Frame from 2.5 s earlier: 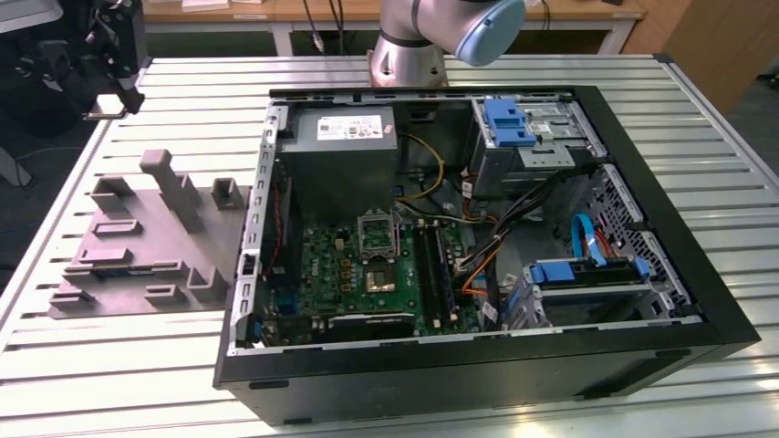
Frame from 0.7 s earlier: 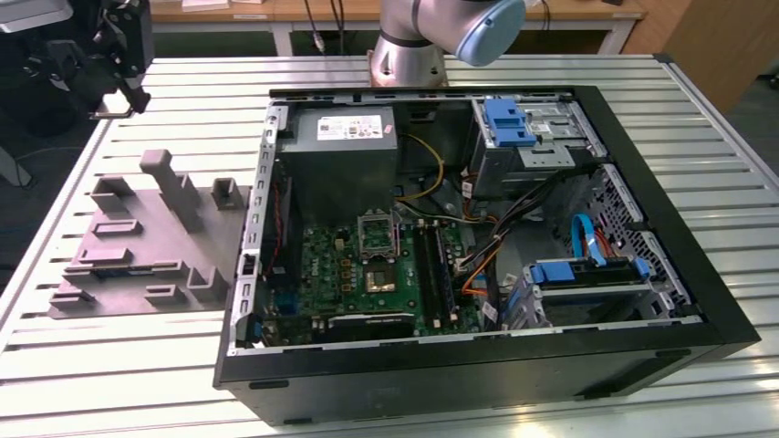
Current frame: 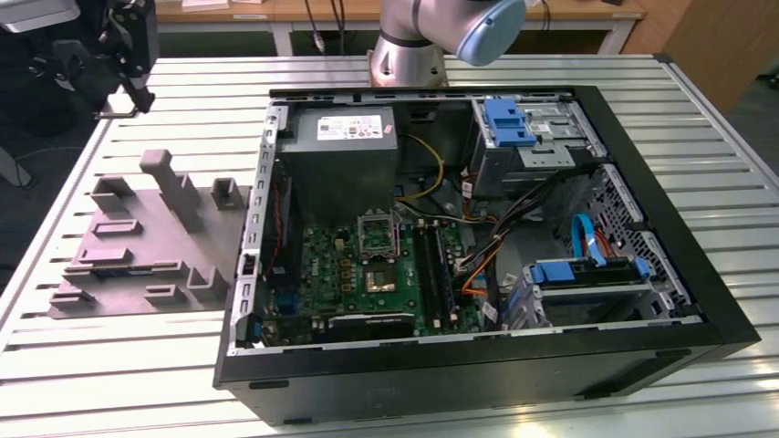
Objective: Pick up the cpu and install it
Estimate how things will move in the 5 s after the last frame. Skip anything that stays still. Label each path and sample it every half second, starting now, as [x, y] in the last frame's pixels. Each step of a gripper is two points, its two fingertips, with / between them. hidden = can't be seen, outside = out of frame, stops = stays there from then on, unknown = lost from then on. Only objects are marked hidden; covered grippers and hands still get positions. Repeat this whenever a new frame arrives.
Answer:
square silver CPU: [118, 106] [122, 106] [127, 106] [129, 106] [132, 105] [134, 105] [137, 105] [141, 105] [146, 105] [151, 105] [154, 105]
gripper: [147, 114]/[108, 115] [152, 113]/[113, 115] [155, 113]/[116, 115] [158, 113]/[119, 115] [160, 113]/[121, 114] [162, 113]/[123, 114] [165, 113]/[126, 114] [169, 113]/[130, 114] [174, 112]/[136, 114] [180, 112]/[141, 114] [183, 112]/[145, 113]

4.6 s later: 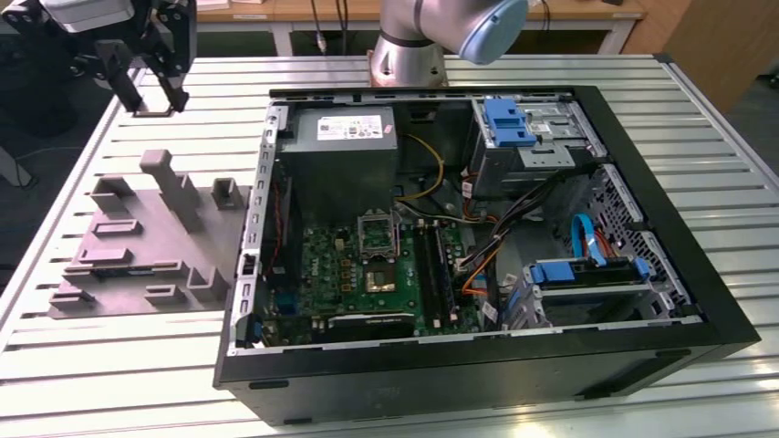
square silver CPU: [152, 105] [155, 105] [157, 105] [160, 105] [162, 105] [164, 105] [165, 105] [169, 105] [174, 105] [177, 105] [181, 105]
gripper: [180, 112]/[142, 114] [184, 112]/[145, 113] [186, 112]/[148, 113] [188, 112]/[149, 113] [189, 112]/[150, 113] [192, 112]/[153, 113] [193, 112]/[154, 113] [195, 112]/[156, 113] [201, 111]/[162, 113] [207, 111]/[169, 113] [208, 111]/[170, 113]

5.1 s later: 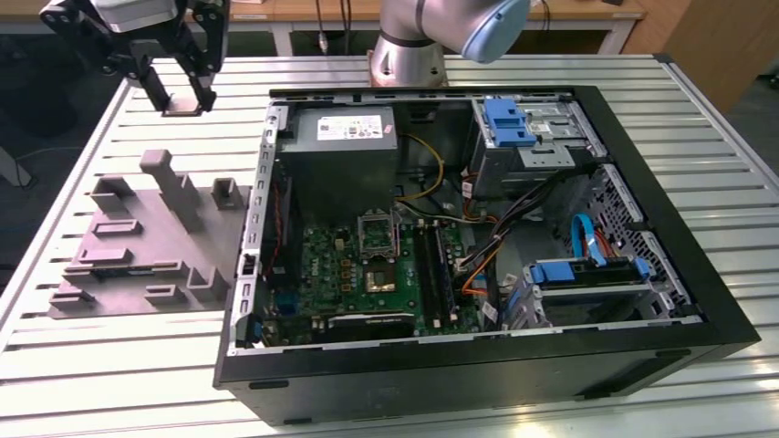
square silver CPU: [181, 105] [181, 106] [180, 110] [179, 116] [189, 116] [193, 119] [195, 124] [200, 127] [209, 128] [221, 128] [230, 128]
gripper: [208, 111]/[170, 113] [209, 112]/[170, 113] [207, 118]/[167, 120] [206, 122]/[167, 123] [216, 122]/[176, 123] [221, 124]/[182, 126] [221, 130]/[181, 131] [225, 133]/[185, 135] [236, 134]/[196, 135] [247, 134]/[208, 135] [256, 135]/[216, 136]

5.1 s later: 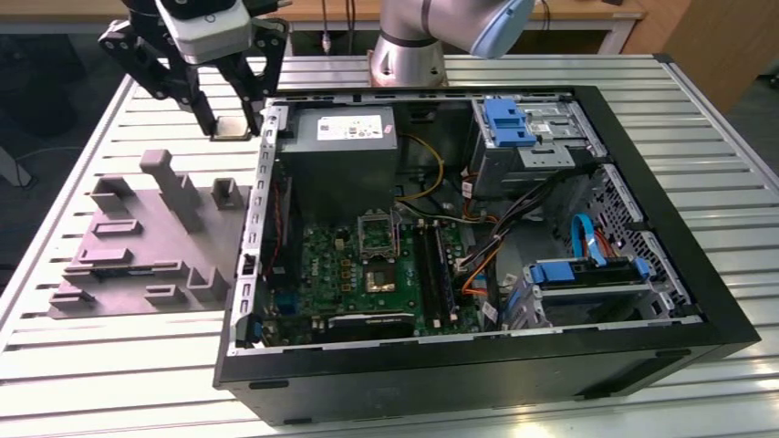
square silver CPU: [231, 128] [231, 128] [234, 128] [242, 128] [250, 128] [258, 128] [267, 128] [283, 127] [299, 127] [315, 127] [330, 126]
gripper: [256, 135]/[217, 136] [257, 135]/[217, 136] [257, 135]/[218, 136] [259, 134]/[220, 136] [267, 134]/[227, 136] [277, 134]/[238, 135] [291, 133]/[252, 135] [306, 133]/[267, 134] [321, 132]/[282, 133] [337, 132]/[298, 133] [352, 131]/[313, 132]

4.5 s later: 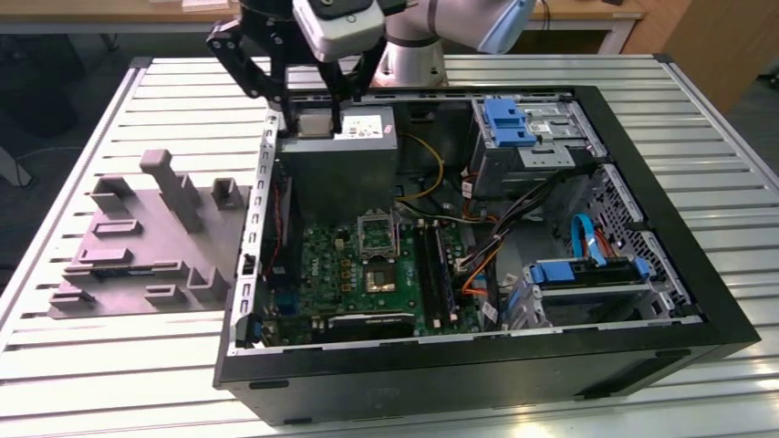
square silver CPU: [315, 127] [330, 126] [345, 126] [360, 126] [375, 125] [377, 125] [379, 125] [379, 125] [379, 132] [380, 144] [380, 152]
gripper: [337, 132]/[298, 133] [352, 131]/[313, 132] [365, 131]/[327, 132] [380, 130]/[342, 132] [395, 130]/[357, 131] [399, 130]/[361, 131] [399, 130]/[361, 131] [399, 130]/[361, 131] [400, 135]/[362, 137] [400, 149]/[362, 151] [399, 156]/[362, 158]

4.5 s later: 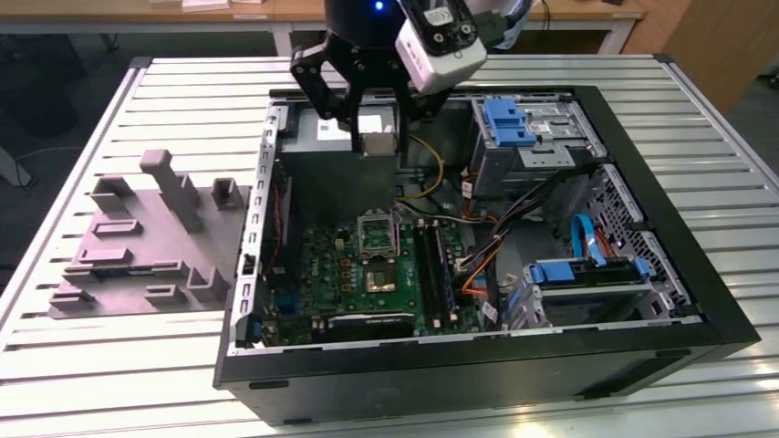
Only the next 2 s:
square silver CPU: [380, 144] [380, 152] [380, 160] [381, 169] [381, 175]
gripper: [400, 149]/[362, 151] [399, 156]/[362, 158] [399, 164]/[362, 166] [400, 174]/[363, 177] [401, 180]/[365, 183]

